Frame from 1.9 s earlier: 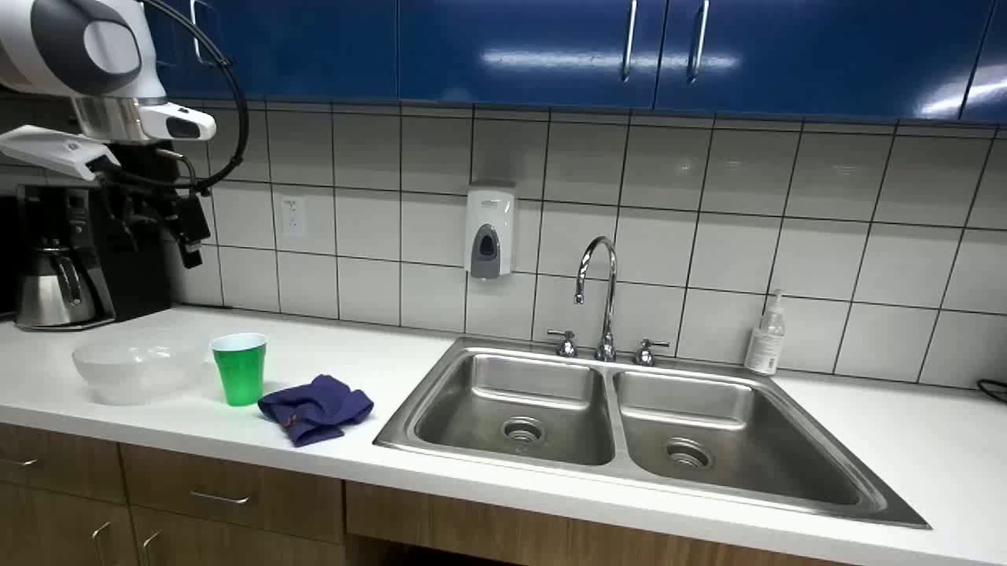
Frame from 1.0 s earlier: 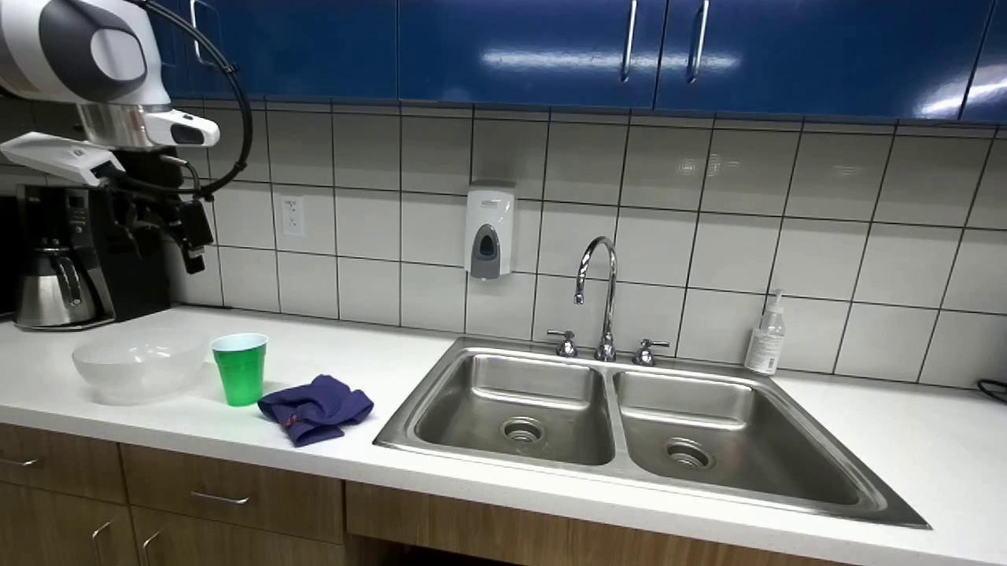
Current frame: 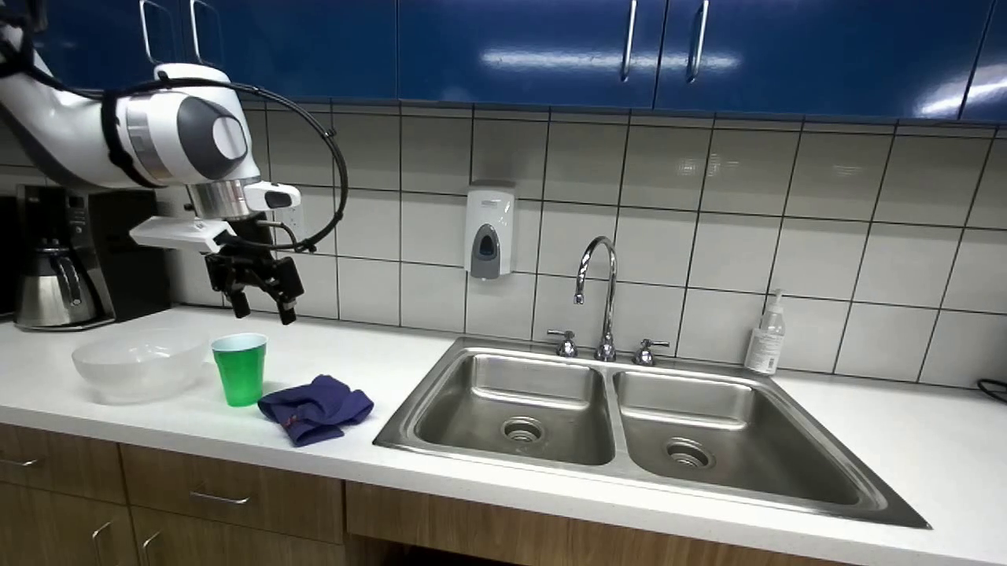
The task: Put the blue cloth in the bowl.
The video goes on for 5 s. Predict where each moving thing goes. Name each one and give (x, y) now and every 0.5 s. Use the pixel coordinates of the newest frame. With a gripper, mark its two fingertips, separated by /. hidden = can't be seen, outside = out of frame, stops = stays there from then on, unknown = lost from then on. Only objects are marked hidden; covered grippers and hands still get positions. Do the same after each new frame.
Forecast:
gripper: (289, 322)/(244, 317) (327, 341)/(285, 337) (342, 355)/(298, 354) (344, 368)/(295, 371) (353, 364)/(301, 367) (340, 377)/(283, 380) (337, 379)/(281, 386) (331, 382)/(278, 392) (337, 391)/(288, 402) (346, 388)/(301, 399) (347, 388)/(302, 400)

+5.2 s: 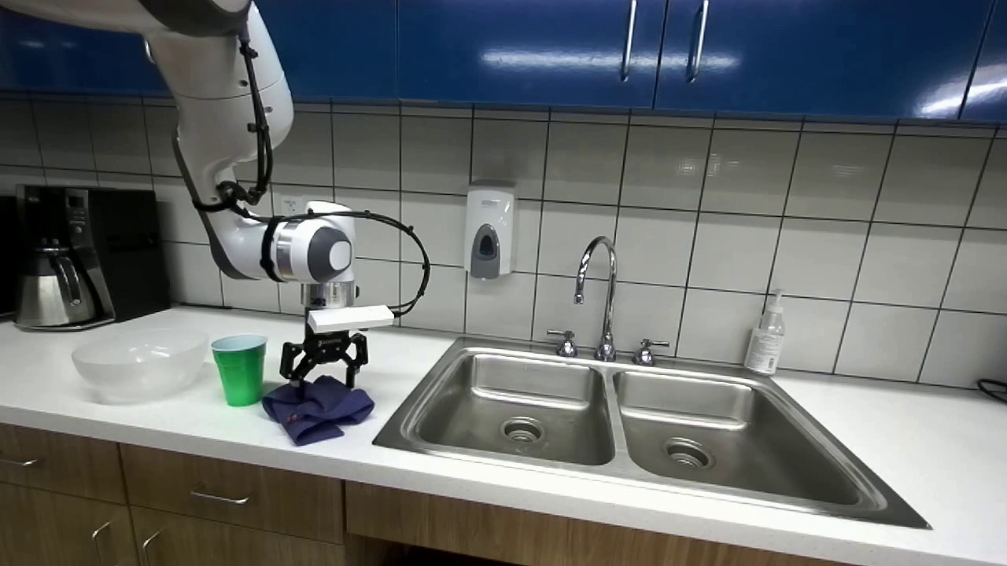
blue cloth: (318, 409) (318, 410) (318, 410) (323, 408) (334, 399) (349, 383) (347, 364) (341, 344) (333, 324) (320, 309) (297, 290)
gripper: (347, 388)/(302, 400) (345, 396)/(300, 408) (343, 404)/(303, 416) (334, 407)/(319, 413) (335, 403)/(329, 405) (358, 378)/(351, 380) (359, 362)/(352, 364) (355, 334)/(349, 337) (348, 314)/(341, 316) (333, 304)/(326, 306) (316, 278)/(310, 280)

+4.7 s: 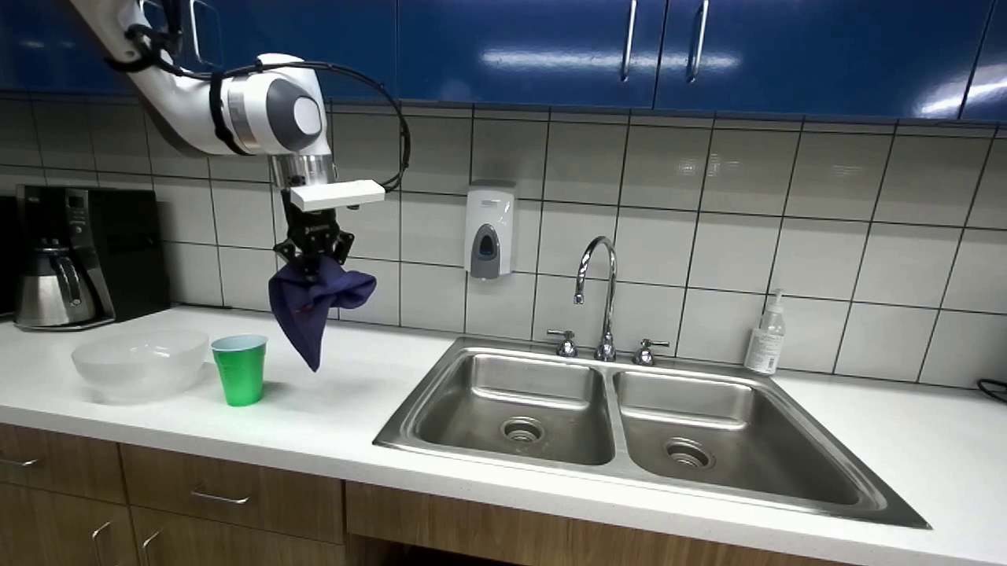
blue cloth: (315, 300) (282, 281) (240, 273) (196, 272) (152, 276) (117, 291) (112, 304) (125, 315) (138, 331) (144, 345) (142, 358)
gripper: (328, 292)/(322, 294) (299, 271)/(292, 273) (259, 261)/(252, 263) (215, 261)/(207, 262) (170, 262)/(162, 264) (128, 281)/(120, 282) (130, 292)/(123, 292) (146, 303)/(139, 303) (157, 320)/(151, 321) (157, 334)/(151, 335) (162, 335)/(147, 337)

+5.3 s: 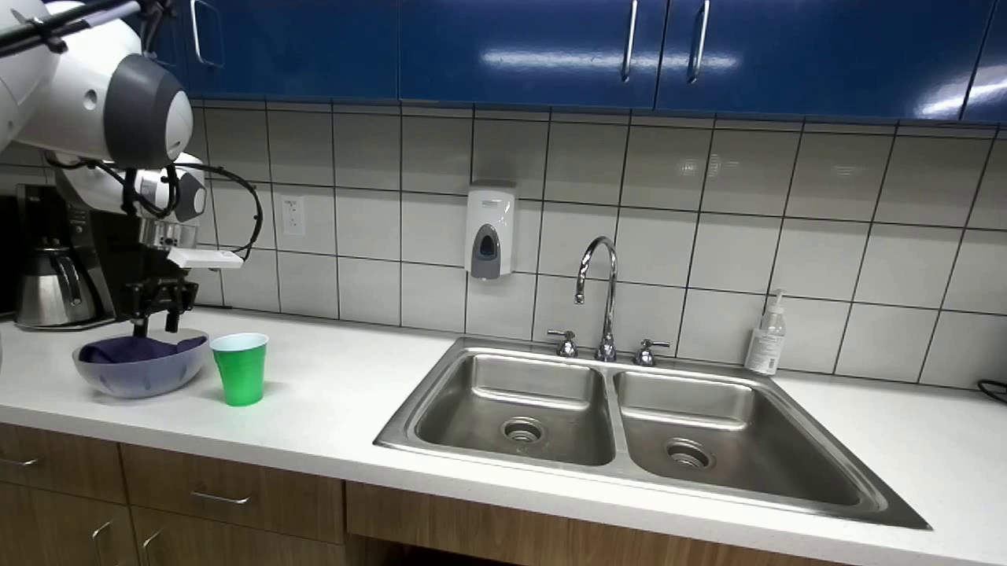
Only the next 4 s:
gripper: (170, 332)/(143, 337) (187, 325)/(151, 335) (198, 318)/(162, 330) (209, 309)/(171, 322) (229, 308)/(187, 322) (254, 314)/(208, 325) (277, 323)/(228, 333) (295, 338)/(243, 348) (304, 337)/(253, 351)

